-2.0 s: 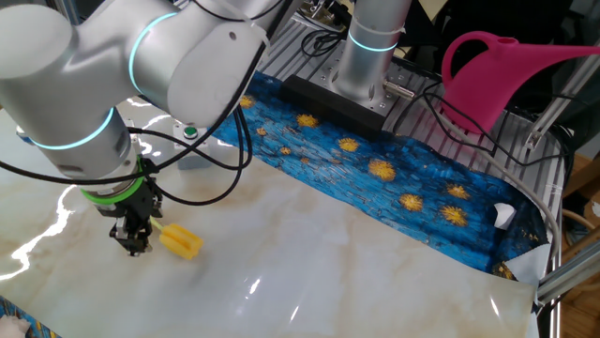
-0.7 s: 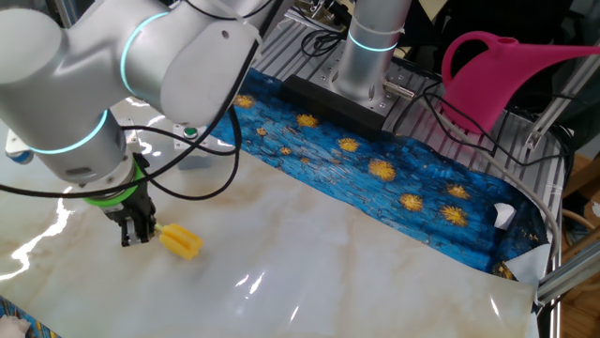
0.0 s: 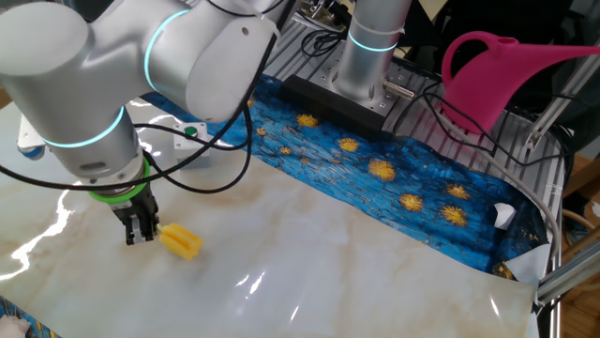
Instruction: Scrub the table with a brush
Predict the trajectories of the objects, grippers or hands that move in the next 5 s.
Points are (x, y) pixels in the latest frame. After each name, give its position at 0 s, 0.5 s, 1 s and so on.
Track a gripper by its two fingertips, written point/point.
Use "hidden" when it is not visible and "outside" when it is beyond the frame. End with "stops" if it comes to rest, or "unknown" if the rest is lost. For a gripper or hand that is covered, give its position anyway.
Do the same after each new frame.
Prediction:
gripper: (154, 234)/(154, 234) (155, 233)/(155, 233) (152, 233)/(152, 230) (143, 222)/(143, 205) (142, 210)/(145, 193) (141, 205)/(149, 189) (145, 204)/(155, 189) (146, 210)/(156, 195) (150, 214)/(159, 200) (151, 218)/(161, 204) (151, 223)/(160, 208)

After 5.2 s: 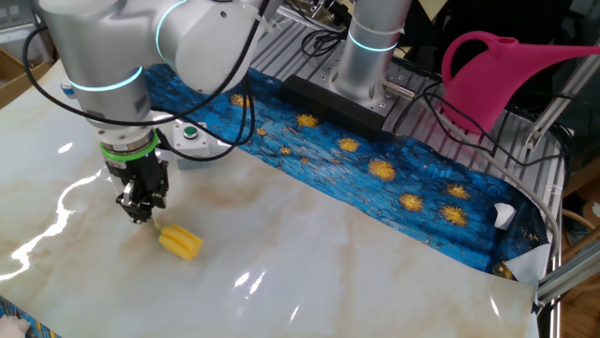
yellow sponge brush: (172, 235) (172, 234) (173, 226) (175, 218) (176, 214) (177, 210) (183, 208) (189, 207) (187, 207) (186, 212) (193, 217)
gripper: (150, 224)/(160, 209) (151, 224)/(160, 210) (151, 226)/(160, 212) (155, 219)/(157, 216) (153, 219)/(155, 216) (160, 216)/(160, 212) (170, 218)/(170, 215) (178, 222)/(176, 219) (179, 223)/(176, 221) (180, 230)/(177, 228) (181, 235)/(178, 233)

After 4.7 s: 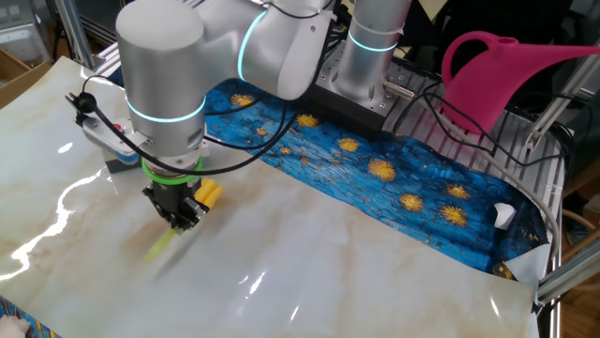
yellow sponge brush: (187, 215) (197, 219) (207, 222) (216, 225) (215, 225) (213, 225) (213, 226) (213, 229) (215, 235) (222, 244) (238, 256)
gripper: (180, 231)/(177, 229) (184, 236)/(181, 234) (196, 242)/(193, 240) (207, 241)/(205, 239) (206, 242)/(203, 240) (207, 240)/(204, 238) (207, 241)/(203, 240) (207, 244)/(203, 242) (210, 250)/(207, 248) (217, 259)/(214, 258) (233, 273)/(230, 271)

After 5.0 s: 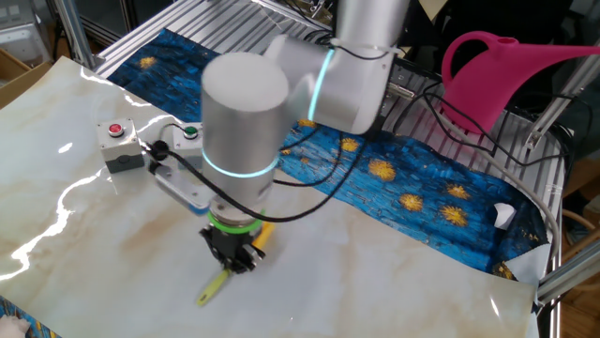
yellow sponge brush: (238, 256) (263, 272) (278, 277) (282, 274) (279, 269) (255, 259) (241, 253) (239, 253) stops
gripper: (233, 273)/(230, 271) (254, 285)/(251, 282) (276, 291)/(273, 288) (279, 291)/(276, 288) (270, 285)/(267, 283) (248, 273)/(245, 271) (233, 266)/(229, 264) (229, 263)/(225, 261) (229, 263)/(226, 262) (232, 263)/(225, 260) (240, 267)/(217, 255)

